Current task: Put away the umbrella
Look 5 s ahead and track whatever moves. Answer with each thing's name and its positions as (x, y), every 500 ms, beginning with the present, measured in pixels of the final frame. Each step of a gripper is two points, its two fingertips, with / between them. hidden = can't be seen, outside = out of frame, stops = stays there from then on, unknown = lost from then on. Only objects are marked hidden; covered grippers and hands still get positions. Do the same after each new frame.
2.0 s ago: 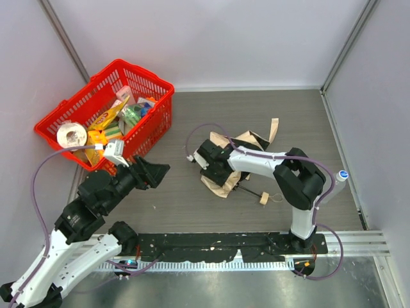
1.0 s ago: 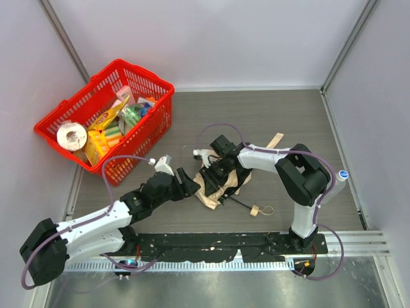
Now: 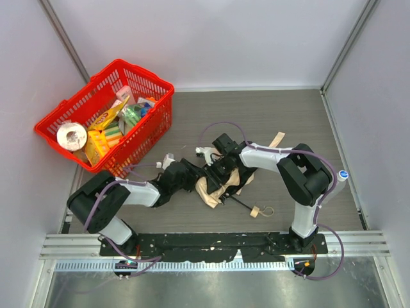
beige and black folding umbrella: (225, 176) (226, 179) (229, 182) (232, 185) (230, 187) (225, 185) stops
robot's left gripper: (202, 180)/(207, 171) (202, 179)/(204, 176) (204, 184)/(206, 181) (202, 187)/(204, 183) (199, 187)/(202, 183) (186, 189)/(195, 173) (183, 188)/(194, 174) (197, 188)/(207, 176) (203, 183)/(207, 177) stops
robot's right gripper: (209, 194)/(212, 190) (208, 195)/(214, 188) (208, 188)/(221, 175) (206, 200)/(218, 185) (209, 198)/(216, 192) (203, 191)/(207, 187) (205, 190)/(208, 188) (205, 191)/(208, 188) (205, 190)/(208, 188) (204, 194)/(216, 184) (201, 189)/(213, 176)

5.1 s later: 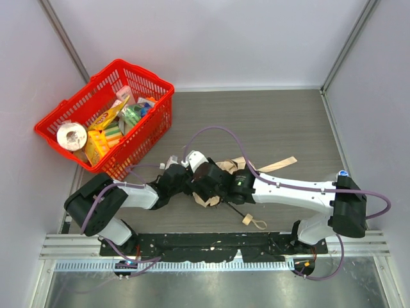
beige and black folding umbrella: (224, 183) (224, 183) (222, 181) (216, 178) (211, 179) (211, 179) (212, 180) (213, 180) (213, 179) (211, 178) (208, 177)
robot's left gripper: (204, 184)/(209, 178) (203, 186)/(207, 180) (199, 184)/(204, 178) (187, 184)/(198, 170) (187, 183)/(197, 171) (193, 178)/(196, 175) (192, 181)/(196, 176) (192, 182)/(195, 177) (191, 182)/(194, 177) (182, 184)/(193, 169) (183, 185)/(196, 172)
robot's right gripper: (201, 188)/(213, 176) (208, 201)/(219, 187) (207, 193)/(212, 188) (197, 187)/(201, 183) (198, 189)/(200, 186) (198, 189)/(202, 186) (195, 177)/(205, 170) (189, 194)/(203, 181) (199, 191)/(206, 183) (196, 185)/(201, 181) (196, 188)/(199, 185)

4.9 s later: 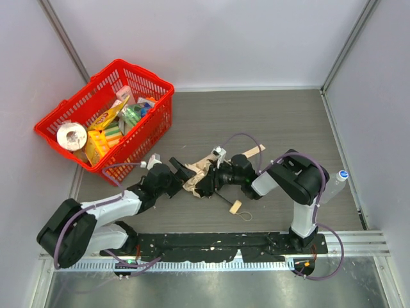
beige and black folding umbrella: (208, 177) (209, 178) (211, 181) (213, 182) (214, 183) (215, 183) (213, 183) stops
robot's left gripper: (182, 186)/(194, 172) (190, 178)/(193, 174) (191, 179)/(194, 175) (192, 181)/(195, 177) (192, 182)/(195, 178) (193, 183)/(196, 178) (189, 184)/(194, 177) (185, 188)/(196, 172) (193, 181)/(197, 174) (191, 184)/(196, 177) (191, 184)/(195, 178)
robot's right gripper: (197, 187)/(199, 184) (198, 188)/(200, 187) (198, 190)/(206, 184) (193, 181)/(203, 170) (193, 191)/(204, 179) (196, 192)/(208, 181) (201, 185)/(202, 184) (196, 184)/(198, 183) (196, 184)/(197, 183) (192, 193)/(202, 183) (192, 195)/(203, 179)

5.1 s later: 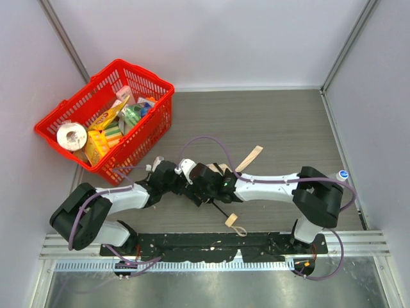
robot's left gripper: (191, 184)/(195, 178) (190, 184)/(195, 178) (182, 188)/(194, 173) (188, 184)/(197, 174) (192, 183)/(195, 178) (193, 184)/(197, 179) (193, 184)/(197, 179) (192, 185)/(196, 179) stops
robot's right gripper: (193, 196)/(204, 181) (200, 192)/(204, 188) (195, 189)/(198, 186) (194, 191)/(196, 190) (195, 190)/(202, 188) (197, 186)/(208, 175) (198, 170)/(203, 166) (224, 199)/(225, 197) (193, 186)/(205, 173) (191, 193)/(202, 180) (191, 194)/(198, 188)

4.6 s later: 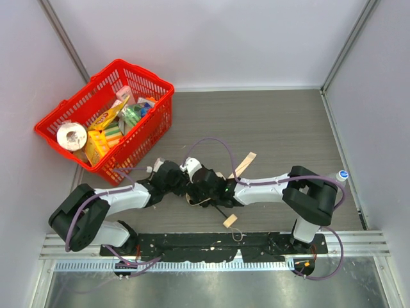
beige and black folding umbrella: (209, 189) (208, 190) (209, 192) (211, 196) (211, 198) (210, 198) (208, 196) (206, 191) (206, 192) (207, 195) (207, 196)
robot's left gripper: (192, 186)/(196, 180) (188, 188)/(195, 179) (185, 190)/(196, 177) (193, 187)/(196, 183) (192, 190)/(196, 185) (191, 191)/(195, 186) (181, 195)/(192, 179) (179, 192)/(192, 177) (188, 183)/(190, 181) (190, 187)/(191, 184) (189, 189)/(191, 186)
robot's right gripper: (190, 193)/(201, 183) (190, 194)/(197, 188) (192, 193)/(195, 191) (195, 194)/(198, 192) (191, 203)/(203, 193) (193, 200)/(204, 192) (189, 196)/(198, 189) (189, 195)/(193, 192) (190, 194)/(194, 191) (192, 198)/(203, 188) (190, 203)/(204, 190)

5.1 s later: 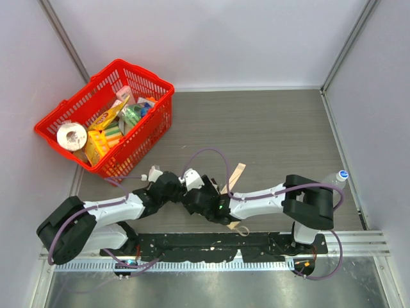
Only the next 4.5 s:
robot's left gripper: (189, 189)/(191, 186) (187, 190)/(189, 187) (175, 196)/(187, 181) (181, 191)/(194, 177) (188, 184)/(189, 183) (190, 185)/(191, 184) (190, 187)/(191, 185) (188, 188)/(191, 185) (186, 191)/(196, 178) (190, 187)/(194, 182)
robot's right gripper: (189, 201)/(205, 189) (193, 197)/(204, 191) (194, 193)/(199, 189) (189, 192)/(192, 189) (191, 191)/(193, 190) (191, 199)/(202, 190) (192, 206)/(204, 192) (198, 198)/(204, 193) (195, 196)/(199, 192) (192, 197)/(196, 195)

